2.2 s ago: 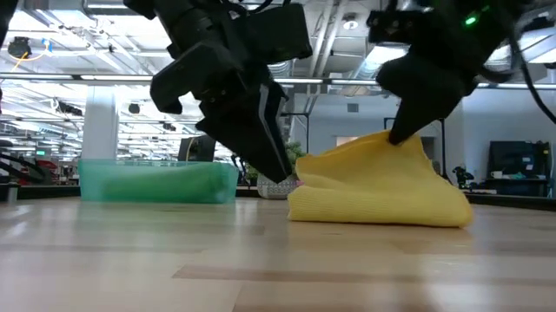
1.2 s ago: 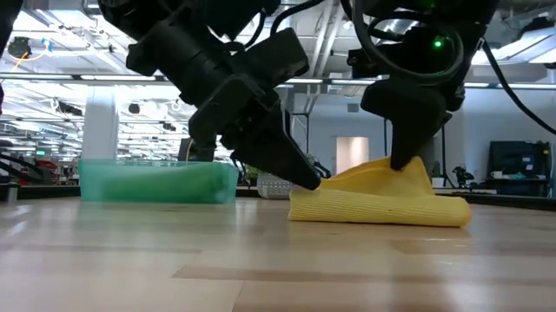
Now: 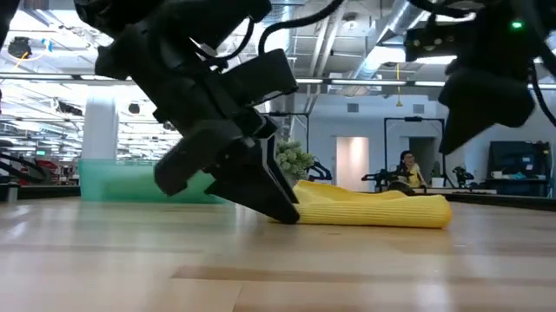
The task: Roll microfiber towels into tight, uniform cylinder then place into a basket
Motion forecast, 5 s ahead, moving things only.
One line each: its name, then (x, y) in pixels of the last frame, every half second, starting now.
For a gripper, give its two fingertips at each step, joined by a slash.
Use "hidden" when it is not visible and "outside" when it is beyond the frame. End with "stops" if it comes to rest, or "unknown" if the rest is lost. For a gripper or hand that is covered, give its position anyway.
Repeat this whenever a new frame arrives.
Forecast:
robot's left gripper: (295, 206)/(293, 215) (292, 209)/(291, 216) (289, 212)/(287, 218) (287, 213)/(284, 219) (283, 215)/(280, 222) (258, 172)/(254, 179) (304, 179)/(306, 187) (288, 204)/(289, 212) (296, 182)/(297, 190) (302, 163)/(299, 170) (294, 188)/(289, 197)
robot's right gripper: (432, 149)/(435, 141) (449, 174)/(441, 167) (362, 179)/(359, 175) (341, 209)/(337, 203) (373, 224)/(367, 217) (372, 225)/(366, 218) (369, 224)/(364, 218) (369, 224)/(363, 217) (369, 224)/(363, 217) (366, 223)/(359, 215) (345, 197)/(332, 184)

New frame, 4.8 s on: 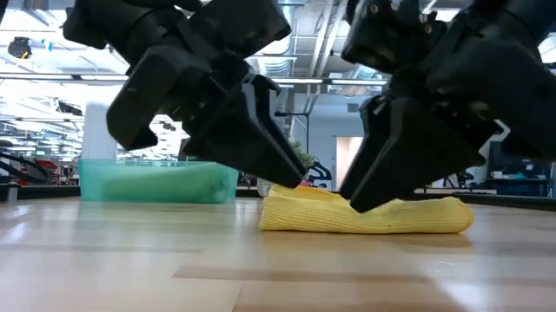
yellow microfiber towel: (365, 212) (356, 212) (351, 212) (351, 212) (347, 212) (339, 212) (330, 212) (319, 210) (306, 205) (295, 200) (288, 199)
robot's left gripper: (301, 170)/(296, 178) (291, 212)/(287, 223) (274, 181)/(267, 192) (274, 178)/(267, 188) (279, 206)/(271, 220) (272, 224)/(268, 234) (257, 214)/(256, 215) (239, 191)/(239, 191) (241, 197)/(242, 196) (231, 202)/(231, 202) (231, 202)/(232, 202)
robot's right gripper: (350, 204)/(338, 192) (356, 198)/(341, 185) (426, 180)/(402, 168) (432, 201)/(408, 187) (423, 228)/(406, 212) (411, 223)/(401, 215) (406, 218)/(405, 218) (389, 204)/(389, 205) (375, 204)/(375, 207) (380, 200)/(376, 208) (301, 171)/(301, 168)

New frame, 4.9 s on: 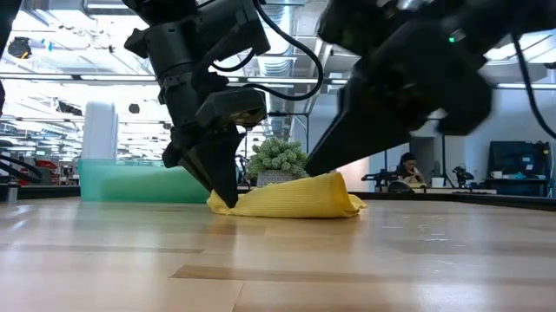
yellow microfiber towel: (288, 198) (282, 202) (278, 203) (277, 204) (277, 203) (280, 203) (283, 203) (286, 204) (293, 204) (299, 204) (301, 202)
robot's left gripper: (232, 202)/(232, 202) (228, 203)/(229, 203) (228, 203)/(229, 203) (216, 206)/(220, 206) (200, 164)/(197, 170) (225, 182)/(215, 196) (235, 195)/(230, 208) (235, 202)/(230, 213) (234, 205)/(229, 211) (237, 201)/(228, 212) (242, 203)/(231, 215)
robot's right gripper: (305, 168)/(304, 165) (309, 189)/(309, 185) (318, 222)/(320, 217) (321, 221)/(323, 217) (321, 222)/(322, 217) (320, 221)/(322, 217) (320, 222)/(322, 217) (322, 223)/(324, 219) (325, 225)/(325, 220) stops

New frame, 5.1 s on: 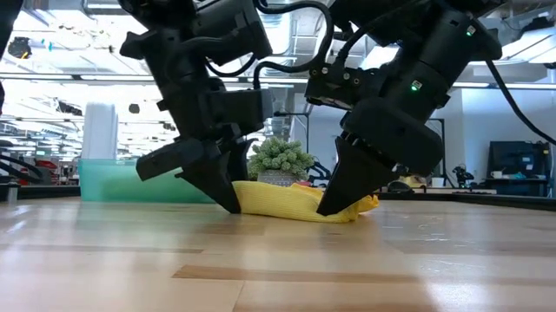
yellow microfiber towel: (301, 202) (297, 202) (293, 203) (288, 203) (289, 204) (297, 205) (303, 206) (283, 208) (274, 205) stops
robot's left gripper: (242, 205)/(232, 216) (220, 190)/(213, 199) (205, 176)/(194, 183) (228, 191)/(218, 198) (234, 191)/(226, 199) (236, 201)/(230, 208) (230, 208)/(229, 208) (201, 219)/(201, 219) (187, 224)/(187, 224) (187, 224)/(187, 224) (181, 226)/(181, 226)
robot's right gripper: (327, 227)/(327, 221) (327, 226)/(327, 221) (328, 227)/(327, 222) (328, 227)/(327, 222) (328, 227)/(327, 222) (327, 227)/(327, 222) (321, 219)/(318, 214) (334, 224)/(326, 216) (349, 182)/(324, 169) (329, 199)/(308, 182) (324, 232)/(316, 218)

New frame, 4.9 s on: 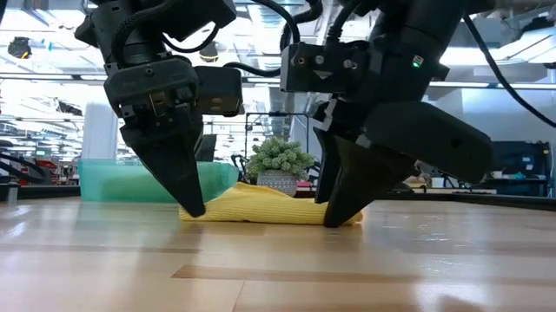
yellow microfiber towel: (270, 206) (268, 205) (268, 206) (270, 207) (280, 210) (277, 211) (279, 211) (284, 211) (290, 211) (229, 200) (238, 202)
robot's left gripper: (182, 226)/(182, 226) (188, 224)/(187, 224) (193, 213)/(184, 218) (188, 160)/(175, 171) (186, 176)/(174, 191) (192, 181)/(173, 197) (206, 193)/(188, 207) (210, 200)/(192, 212) (210, 233)/(208, 235) (131, 197)/(130, 196) (145, 224)/(145, 223)
robot's right gripper: (325, 234)/(315, 218) (320, 230)/(319, 227) (324, 232)/(324, 231) (323, 232)/(322, 230) (305, 217)/(306, 217) (295, 212)/(296, 213) (295, 211)/(296, 211) (295, 210)/(296, 210) (313, 215)/(314, 215) (326, 210)/(324, 210) (321, 181)/(319, 183)

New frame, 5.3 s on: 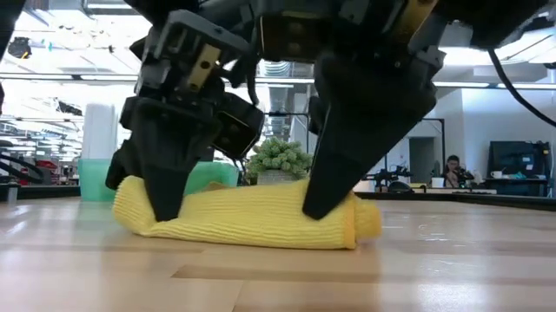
yellow microfiber towel: (247, 217) (226, 204) (226, 205) (221, 211) (204, 215) (205, 214) (207, 213) (210, 211) (208, 212) (220, 214) (215, 210)
robot's left gripper: (153, 232)/(153, 231) (135, 234)/(136, 233) (134, 234)/(135, 233) (130, 232)/(131, 231) (114, 227)/(115, 225) (120, 232)/(125, 217) (138, 219)/(131, 198) (134, 141)/(103, 129) (159, 183)/(119, 185) (163, 218)/(139, 224) (128, 230)/(112, 231)
robot's right gripper: (337, 212)/(335, 212) (377, 236)/(357, 231) (303, 152)/(275, 137) (287, 185)/(272, 176) (306, 237)/(291, 222) (308, 240)/(295, 227) (305, 241)/(293, 227) (303, 240)/(291, 227) (299, 239)/(288, 226) (307, 241)/(295, 227) (353, 193)/(338, 183)

